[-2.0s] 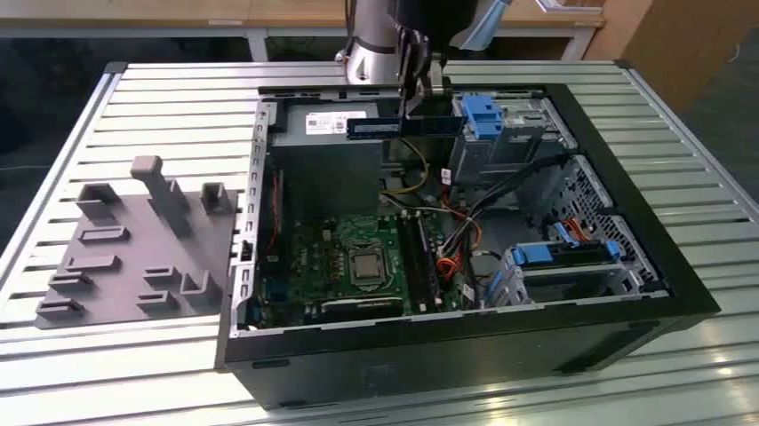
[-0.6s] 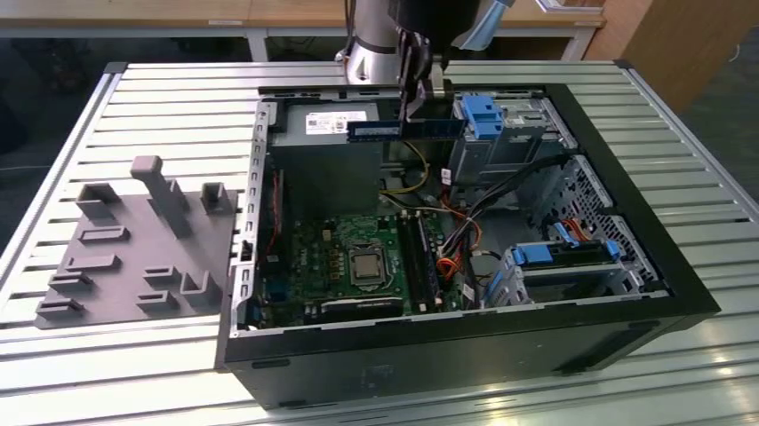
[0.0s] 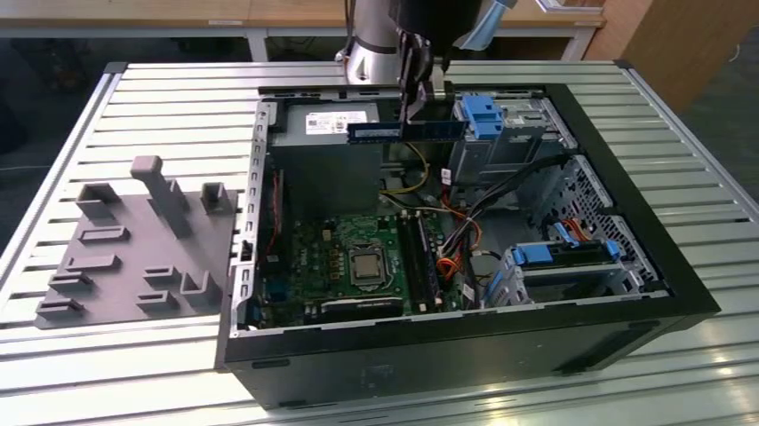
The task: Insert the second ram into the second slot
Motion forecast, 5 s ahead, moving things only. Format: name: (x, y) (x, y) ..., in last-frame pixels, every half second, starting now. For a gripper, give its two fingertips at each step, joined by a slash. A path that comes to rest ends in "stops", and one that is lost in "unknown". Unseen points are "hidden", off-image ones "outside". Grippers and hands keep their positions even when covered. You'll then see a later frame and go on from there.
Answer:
blue RAM stick: (407, 131) (408, 134) (408, 136) (409, 138) (409, 140) (410, 143) (410, 146) (411, 151) (413, 154) stops
gripper: (410, 134)/(411, 136) (411, 136)/(411, 139) (411, 138)/(412, 141) (412, 140)/(413, 143) (412, 142)/(413, 145) (413, 145)/(414, 147) (413, 147)/(414, 150) (415, 152)/(415, 154) (416, 156)/(416, 159) stops

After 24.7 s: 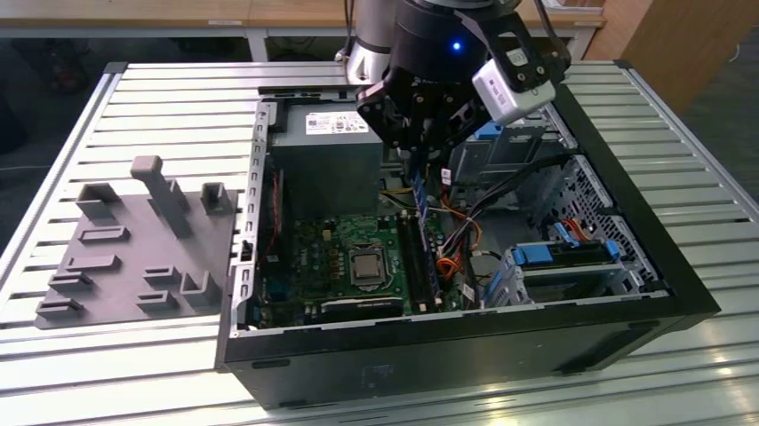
blue RAM stick: (416, 174) (416, 176) (416, 179) (416, 183) (415, 189) (414, 192) (413, 194) (413, 196) stops
gripper: (418, 173)/(414, 173) (418, 174)/(414, 174) (417, 176)/(414, 176) (417, 180)/(413, 180) (416, 182)/(412, 183) (414, 185)/(411, 185) stops

